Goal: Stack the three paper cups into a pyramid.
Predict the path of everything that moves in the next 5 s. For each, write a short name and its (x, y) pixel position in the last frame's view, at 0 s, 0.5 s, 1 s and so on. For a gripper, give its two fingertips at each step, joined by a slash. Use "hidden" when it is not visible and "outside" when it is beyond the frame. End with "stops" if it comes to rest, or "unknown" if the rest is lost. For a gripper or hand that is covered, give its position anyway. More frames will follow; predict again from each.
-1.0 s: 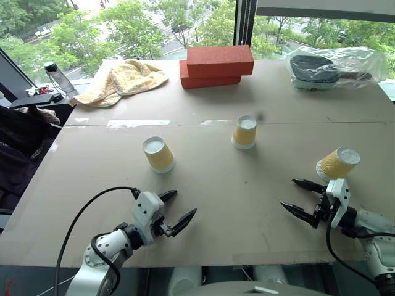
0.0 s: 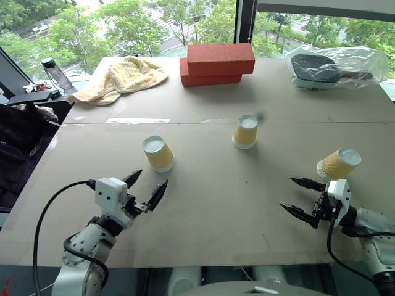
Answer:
yellow paper cup: (159, 155) (161, 151) (172, 154) (214, 174) (233, 186) (231, 190) stops
yellow paper cup: (246, 132) (246, 132) (246, 132) (246, 132) (246, 132) (246, 132) (244, 131) (254, 140) (270, 184) (264, 191) (264, 191)
left gripper: (143, 170)/(168, 179) (142, 143)/(169, 147) (162, 141)/(186, 145) (213, 156)/(230, 171) (223, 159)/(236, 184) (178, 144)/(193, 171) (168, 141)/(181, 170) (178, 149)/(185, 183) (198, 163)/(190, 205) (199, 163)/(188, 203) (209, 145)/(204, 180)
right gripper: (290, 178)/(279, 202) (273, 148)/(264, 179) (273, 148)/(264, 179) (277, 148)/(267, 179) (275, 141)/(261, 168) (262, 118)/(243, 134) (252, 113)/(233, 128) (264, 123)/(247, 136) (276, 164)/(264, 187) (275, 169)/(262, 198) (328, 158)/(304, 176)

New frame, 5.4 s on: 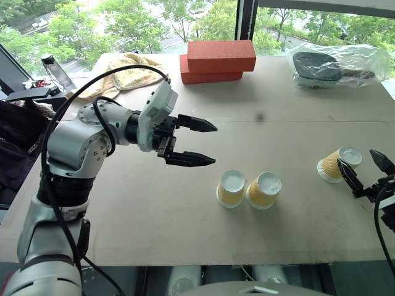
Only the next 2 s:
yellow paper cup: (339, 165) (340, 165) (319, 166) (285, 170) (257, 173)
left gripper: (218, 130)/(216, 161) (214, 130)/(215, 160) (210, 140)/(210, 171) (205, 155)/(203, 192) (201, 166)/(197, 207)
right gripper: (370, 149)/(338, 158) (358, 150)/(330, 155) (331, 150)/(310, 160) (291, 150)/(276, 170) (254, 146)/(248, 186)

